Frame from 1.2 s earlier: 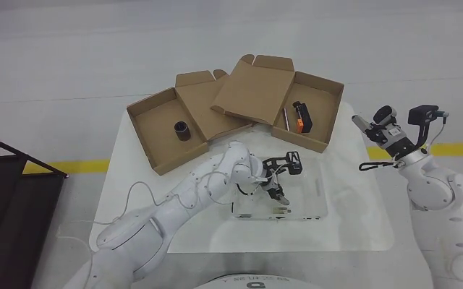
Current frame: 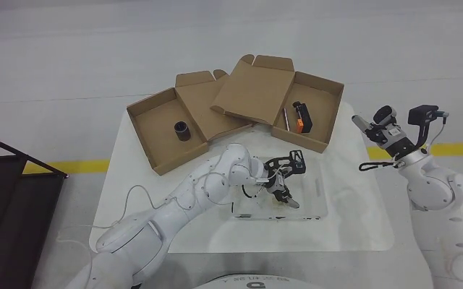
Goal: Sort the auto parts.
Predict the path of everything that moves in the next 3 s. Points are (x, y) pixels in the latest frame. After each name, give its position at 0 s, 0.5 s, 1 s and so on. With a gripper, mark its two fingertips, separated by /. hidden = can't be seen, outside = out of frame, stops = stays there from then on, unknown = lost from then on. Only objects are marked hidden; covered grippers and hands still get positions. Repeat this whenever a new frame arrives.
small silver metal part: (281, 202) (282, 197) (282, 191) (276, 184) (240, 170) (204, 157) (176, 146)
left gripper: (298, 207)/(281, 200) (295, 200)/(282, 195) (292, 193)/(283, 190) (282, 184)/(277, 183) (246, 169)/(241, 167) (209, 154)/(204, 152) (180, 142)/(175, 139)

